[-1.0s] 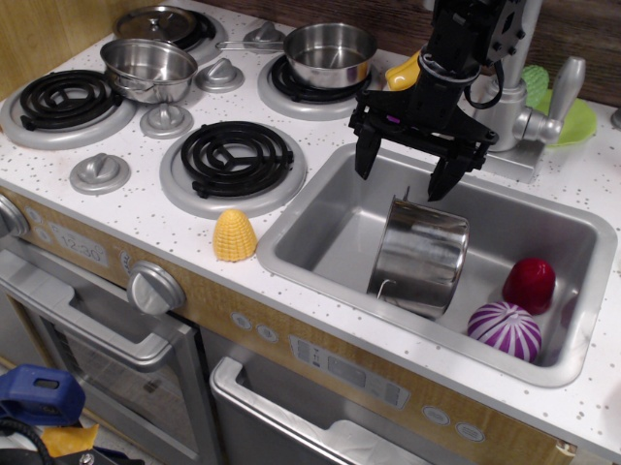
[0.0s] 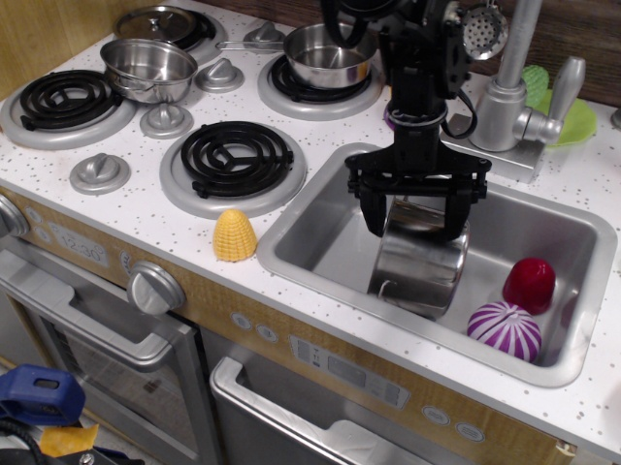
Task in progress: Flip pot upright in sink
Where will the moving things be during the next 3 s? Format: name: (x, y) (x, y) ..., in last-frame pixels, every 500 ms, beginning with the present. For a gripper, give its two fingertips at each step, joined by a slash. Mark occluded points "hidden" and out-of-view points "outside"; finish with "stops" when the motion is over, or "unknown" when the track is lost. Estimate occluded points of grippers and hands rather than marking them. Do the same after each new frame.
steel pot: (419, 256) (422, 259) (424, 262) (428, 261) (408, 258) (388, 254) (414, 261)
black gripper: (378, 235)/(452, 239) (384, 242)/(460, 236) (389, 248)/(468, 233) (411, 245)/(455, 237) (427, 243)/(452, 240) (410, 236)/(435, 235) (393, 234)/(439, 233)

